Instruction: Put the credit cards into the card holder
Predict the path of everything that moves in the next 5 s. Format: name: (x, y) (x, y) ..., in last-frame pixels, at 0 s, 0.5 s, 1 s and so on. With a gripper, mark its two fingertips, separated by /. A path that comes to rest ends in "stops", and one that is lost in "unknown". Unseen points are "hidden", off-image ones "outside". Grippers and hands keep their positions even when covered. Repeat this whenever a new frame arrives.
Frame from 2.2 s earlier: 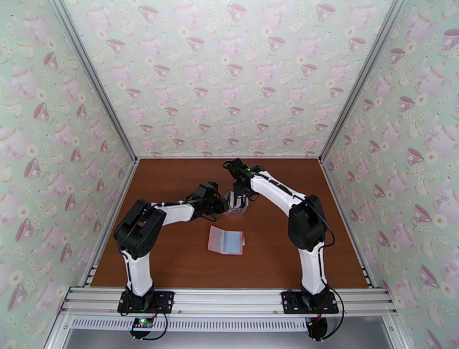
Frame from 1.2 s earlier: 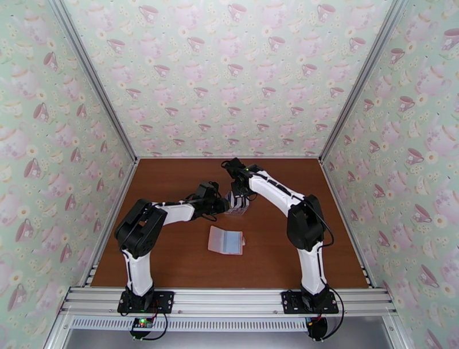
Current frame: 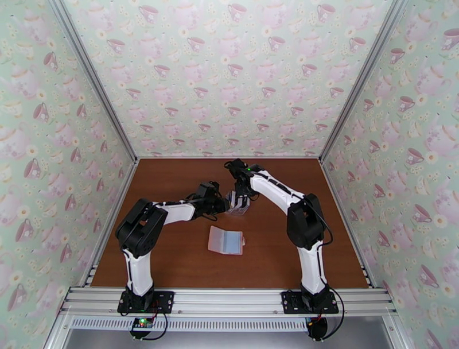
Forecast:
black credit card: (237, 200) (237, 200) (237, 200) (237, 201) (237, 201) (237, 199) (237, 198) (236, 207) (233, 217) (231, 226) (228, 235)
left gripper: (230, 209)/(229, 204) (230, 209)/(229, 204) (230, 209)/(229, 204) (230, 209)/(229, 204) (230, 209)/(229, 204) (230, 209)/(229, 204) (226, 204)/(225, 199) (223, 214)/(223, 209) (219, 223)/(219, 218) (216, 232)/(216, 227) (212, 240)/(212, 236)
right gripper: (237, 200)/(244, 200) (236, 199)/(242, 199) (236, 202)/(242, 202) (236, 203)/(240, 203) (236, 203)/(239, 203) (237, 198)/(239, 198) (239, 194)/(241, 196) (238, 207)/(239, 209) (236, 217)/(237, 219) (233, 225)/(234, 228) (231, 234)/(231, 236)

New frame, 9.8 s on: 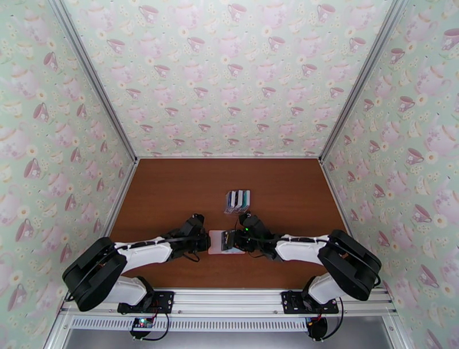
right gripper: (233, 241)/(234, 243) (229, 240)/(229, 243) (229, 240)/(229, 243) (229, 240)/(230, 243) (229, 239)/(230, 243) (228, 239)/(229, 243) (228, 239)/(229, 243) (226, 239)/(227, 243) (222, 239)/(224, 243) stops

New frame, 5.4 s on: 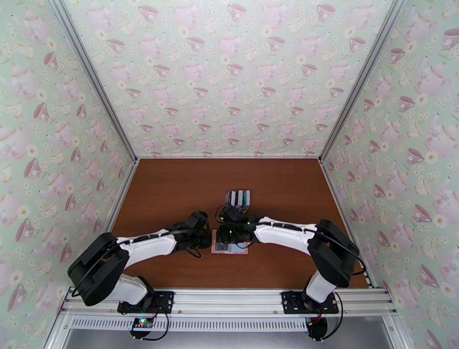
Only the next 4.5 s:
left gripper: (212, 244)/(212, 240) (218, 230)/(218, 225) (225, 216)/(224, 211) (229, 208)/(228, 203) stops
right gripper: (218, 238)/(220, 241) (227, 223)/(229, 226) (235, 209)/(237, 211) (240, 201)/(243, 203) stops

